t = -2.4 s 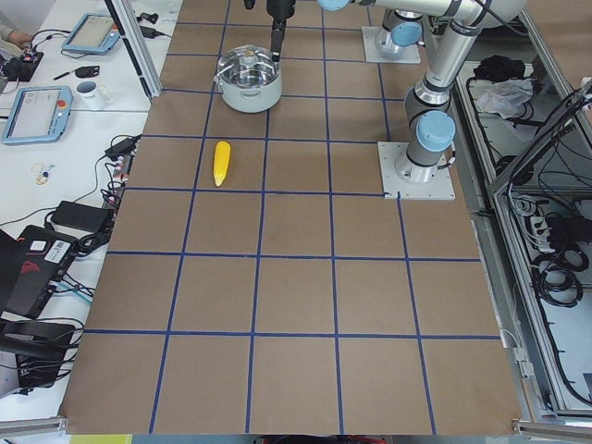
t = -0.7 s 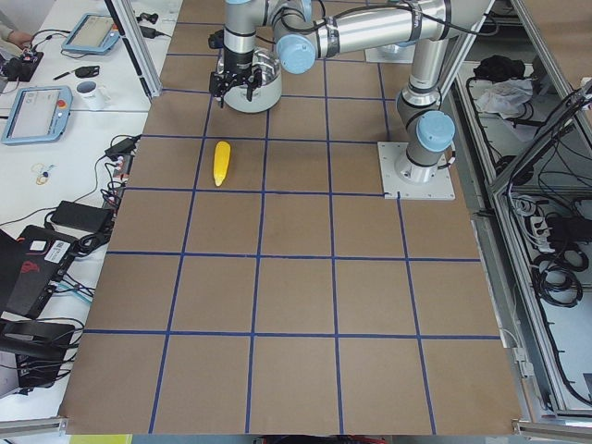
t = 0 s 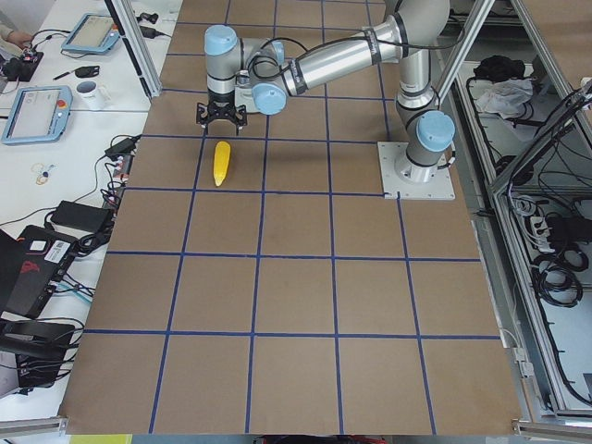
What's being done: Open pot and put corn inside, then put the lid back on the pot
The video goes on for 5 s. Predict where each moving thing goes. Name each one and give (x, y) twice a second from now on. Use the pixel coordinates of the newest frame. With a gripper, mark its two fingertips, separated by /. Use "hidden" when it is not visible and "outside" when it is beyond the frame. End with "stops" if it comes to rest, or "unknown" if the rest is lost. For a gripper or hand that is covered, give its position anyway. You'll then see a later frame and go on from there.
yellow corn cob: (221, 163) (221, 163) (221, 163) (220, 163) (219, 163) (219, 163) (223, 148) (228, 131) (232, 111) (237, 91) (241, 79)
robot's left gripper: (209, 133)/(236, 134) (207, 150)/(232, 152) (210, 160)/(234, 161) (212, 163)/(236, 164) (215, 166)/(232, 167) (214, 168)/(225, 168) (218, 152)/(229, 152) (225, 140)/(236, 141) (229, 127)/(240, 127) (233, 99)/(243, 100) (236, 73)/(245, 73)
robot's right gripper: outside outside (247, 11)/outside (242, 46)/(248, 34) (241, 61)/(246, 47) (242, 63)/(246, 49) (243, 63)/(245, 52) (243, 60)/(245, 53) (246, 35)/(248, 28) outside outside

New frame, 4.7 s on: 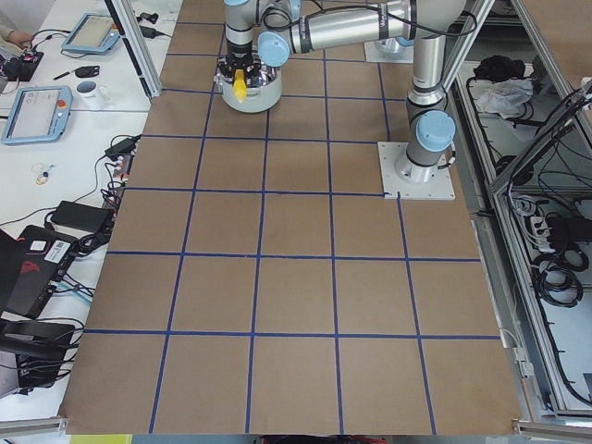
yellow corn cob: (240, 82) (242, 76) (244, 70) (246, 70) (247, 74) (247, 77) stops
robot's left gripper: (235, 87)/(245, 87) (237, 70)/(247, 70) (239, 66)/(248, 66) (241, 72)/(250, 71) (239, 71)/(251, 70) (237, 60)/(257, 59) (241, 50)/(260, 45) (241, 78)/(255, 63) (259, 79)/(262, 59) (273, 76)/(269, 57) (277, 75)/(274, 56)
robot's right gripper: outside outside outside outside outside outside outside outside outside (246, 36)/(248, 29) (244, 54)/(246, 47)

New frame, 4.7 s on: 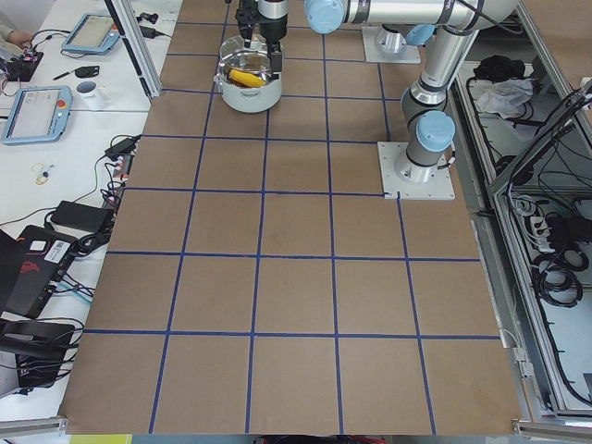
robot's right gripper: (247, 47)/(248, 40) (242, 56)/(243, 49) (243, 59)/(245, 52) (246, 62)/(247, 55) (243, 60)/(244, 53) (243, 61)/(244, 53) (243, 61)/(244, 54) (243, 62)/(244, 55) (244, 60)/(245, 46) (254, 24)/(256, 11) outside

